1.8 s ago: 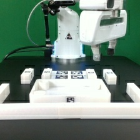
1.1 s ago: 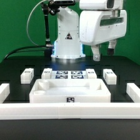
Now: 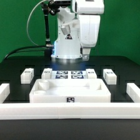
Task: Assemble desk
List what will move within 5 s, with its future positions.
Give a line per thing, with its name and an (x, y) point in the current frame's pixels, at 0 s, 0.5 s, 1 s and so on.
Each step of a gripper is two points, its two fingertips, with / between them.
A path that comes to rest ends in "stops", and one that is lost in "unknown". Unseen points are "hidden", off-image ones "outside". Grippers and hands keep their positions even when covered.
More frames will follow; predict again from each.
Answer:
white desk tabletop: (70, 92) (70, 92) (70, 92) (70, 93) (73, 93) (85, 95) (96, 97) stops
gripper: (86, 59)/(83, 54) (76, 79)/(74, 72) (70, 87)/(70, 80) (70, 84)/(70, 83) (70, 84)/(70, 83) (85, 86)/(85, 85) (94, 88)/(94, 87) (94, 90)/(93, 85) (95, 92)/(92, 84) (96, 89)/(94, 82) (102, 72)/(110, 67)

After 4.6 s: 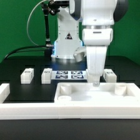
gripper: (97, 85)/(97, 78) (104, 70)/(113, 66) (102, 72)/(117, 68) (110, 73)/(130, 71) (106, 71)/(126, 70) (105, 73)/(125, 73) (105, 71)/(125, 71) (106, 75)/(125, 75) (106, 78)/(124, 78) (111, 78)/(119, 78) (111, 78)/(119, 78)

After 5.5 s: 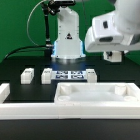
white desk leg with tags: (112, 56) (116, 57) (123, 55) (129, 53) (135, 51) (128, 56) (132, 59) (136, 63) (136, 69) (132, 76) (133, 79)
gripper: (111, 57)/(120, 57) (115, 54)/(124, 54) (119, 36)/(131, 34) (122, 35)/(134, 33) (128, 33)/outside (123, 36)/(136, 35) (124, 39)/(138, 37) (132, 44)/outside (129, 50)/outside (126, 56)/(138, 55) (127, 60)/(139, 59)

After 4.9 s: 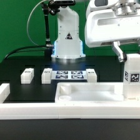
gripper: (127, 60)/(139, 59) (127, 60)/(139, 59) (120, 61)/outside (119, 61)/outside (124, 66)/outside (117, 67)/outside (125, 66)/(138, 65) (126, 66)/(139, 65) (129, 65)/(137, 67) (123, 65)/outside (121, 67)/outside

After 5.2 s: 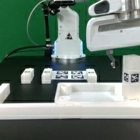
gripper: (120, 67)/outside (124, 68)/outside (127, 67)/outside (133, 66)/outside (132, 66)/outside (124, 67)/outside (119, 69)/outside (124, 69)/outside (126, 68)/(139, 67) (128, 67)/(137, 69) (130, 67)/(139, 69)

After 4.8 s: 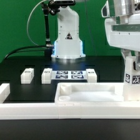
white desk leg with tags: (133, 80) (133, 80) (133, 80) (132, 80) (133, 80) (132, 80) (132, 80) (131, 80) (131, 80) (131, 80) (129, 80)
gripper: (132, 67)/(138, 69) (124, 67)/outside (122, 68)/outside (125, 68)/outside (127, 68)/(139, 68) (129, 67)/(136, 69) (129, 67)/(136, 69) (122, 68)/outside (123, 68)/outside (127, 68)/outside (122, 68)/(136, 68)

